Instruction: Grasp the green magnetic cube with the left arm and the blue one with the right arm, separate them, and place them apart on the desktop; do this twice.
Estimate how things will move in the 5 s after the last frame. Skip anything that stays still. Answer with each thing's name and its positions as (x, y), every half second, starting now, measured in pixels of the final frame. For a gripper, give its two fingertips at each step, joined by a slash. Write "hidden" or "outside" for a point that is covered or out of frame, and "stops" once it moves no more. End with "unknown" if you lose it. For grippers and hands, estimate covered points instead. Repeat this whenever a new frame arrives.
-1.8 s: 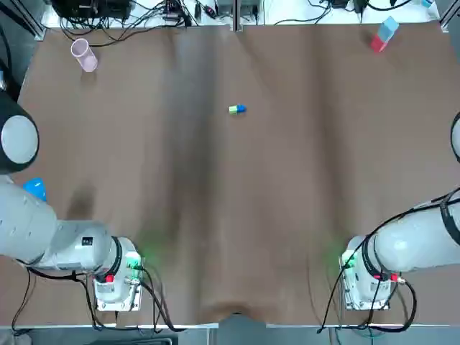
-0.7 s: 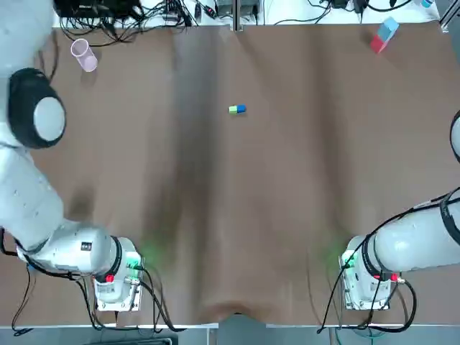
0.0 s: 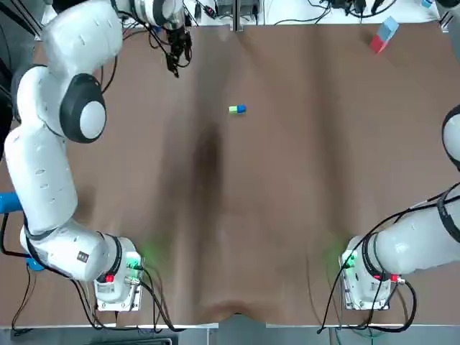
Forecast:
green magnetic cube: (231, 110) (231, 110) (231, 110) (231, 110) (231, 110) (231, 110) (231, 110) (231, 110) (230, 109) (226, 107) (223, 105)
left gripper: (178, 78)/(189, 62) (203, 92)/(208, 75) (221, 104)/(223, 88) (227, 112)/(228, 97) (229, 115)/(230, 101) (230, 117)/(231, 104) (231, 113)/(231, 106) (231, 113)/(231, 106) (229, 112)/(230, 105) (226, 109)/(226, 103) (223, 107)/(223, 101)
right gripper: (372, 14)/(348, 11) (328, 40)/(307, 30) (290, 70)/(274, 54) (271, 101)/(258, 83) (263, 116)/(254, 97) (252, 119)/(250, 101) (241, 123)/(241, 105) (237, 124)/(239, 106) (235, 123)/(238, 107) (236, 121)/(238, 108) (237, 118)/(239, 108)

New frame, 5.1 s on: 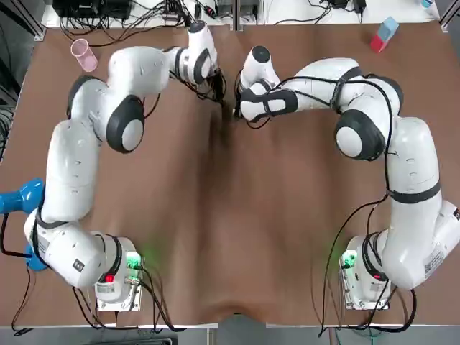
green magnetic cube: (222, 105) (198, 67) (194, 63) (194, 63) hidden hidden hidden hidden (194, 63) stops
left gripper: (222, 106)/(223, 101) (197, 70)/(198, 63) (191, 60)/(196, 52) (206, 87)/(211, 71) (222, 113)/(225, 97) (227, 125)/(230, 109) (229, 119)/(231, 106) (229, 114)/(231, 103) (231, 119)/(233, 107) stops

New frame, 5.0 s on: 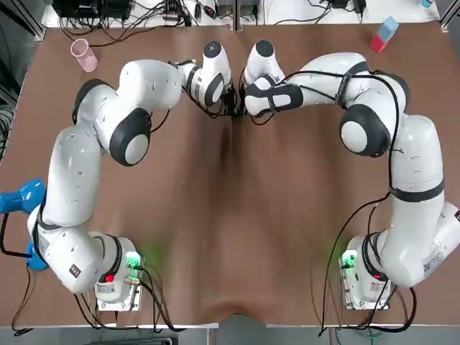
green magnetic cube: hidden hidden hidden (206, 126) (203, 167) (201, 209) stops
left gripper: (233, 116)/(234, 109) (232, 116)/(233, 109) (217, 122)/(220, 116) (203, 129)/(206, 122) (200, 149)/(209, 138) (198, 169)/(211, 155) (222, 139)/(228, 123) (229, 127)/(233, 112) (233, 122)/(236, 107) stops
right gripper: (240, 116)/(241, 109) (240, 116)/(241, 109) (241, 115)/(243, 106) (243, 114)/(244, 103) (261, 101)/(260, 86) (278, 88)/(276, 70) (288, 88)/(285, 69) (289, 89)/(285, 70) (287, 90)/(284, 70) stops

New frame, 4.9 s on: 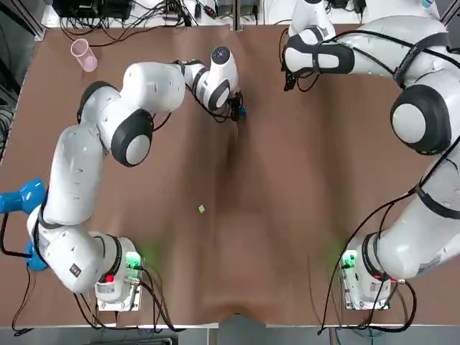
blue magnetic cube: (239, 111) (239, 111) (239, 112) (240, 110) (241, 106) (241, 103) (241, 100) stops
blue magnetic cube: (243, 111) (243, 111) (243, 112) (244, 110) (244, 106) (245, 103) (245, 100) stops
left gripper: (236, 121)/(239, 106) (236, 119)/(239, 107) (239, 116)/(239, 109) (239, 113)/(240, 106) (240, 110)/(241, 103) (240, 107)/(241, 100) (240, 104)/(241, 97) stops
right gripper: (285, 91)/(282, 71) (284, 93)/(281, 73) (283, 95)/(280, 75) (271, 101)/(271, 83) (256, 113)/(257, 94) (250, 114)/(252, 96) (247, 114)/(250, 95) (245, 114)/(248, 95) (245, 111)/(247, 94) (245, 107)/(247, 94) (246, 104)/(247, 95)

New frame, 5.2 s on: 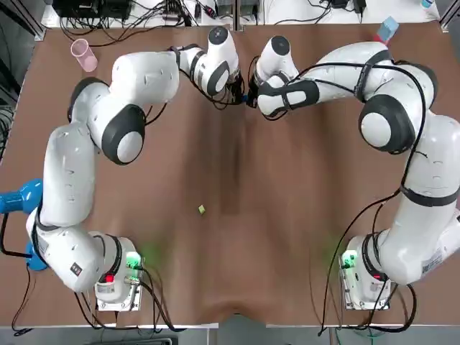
blue magnetic cube: (241, 98) (241, 98) hidden hidden (255, 110) (264, 123) (264, 124) hidden hidden (264, 124) (264, 124)
blue magnetic cube: (244, 98) (244, 98) (252, 94) (262, 111) (269, 153) (271, 190) (277, 202) (275, 206) (274, 210) stops
left gripper: (239, 102)/(241, 95) (239, 102)/(241, 95) (240, 102)/(241, 95) (243, 104)/(245, 97) (253, 114)/(255, 107) (260, 126)/(263, 115) (241, 111)/(247, 95) (198, 76)/(207, 61) (154, 41)/(167, 26) outside outside
right gripper: (247, 103)/(247, 96) (247, 103)/(247, 96) (252, 99)/(253, 91) (263, 115)/(264, 107) (271, 156)/(269, 148) (273, 191)/(269, 184) (277, 189)/(271, 182) (272, 159)/(265, 150) (266, 129)/(259, 117) (265, 124)/(258, 112) (267, 127)/(261, 116)

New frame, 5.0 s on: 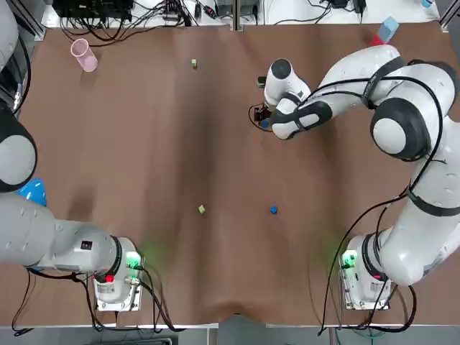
blue magnetic cube: (264, 124) (265, 121) hidden hidden hidden hidden hidden (269, 60) stops
right gripper: (267, 127)/(261, 116) (267, 125)/(262, 118) (268, 91)/(263, 84) (263, 66)/(258, 59) (266, 57)/(260, 50) (273, 55)/(267, 44) (286, 43)/(277, 33) (299, 29)/(288, 21) (332, 21)/(314, 16) (370, 23)/(349, 21) (388, 24)/(364, 27)

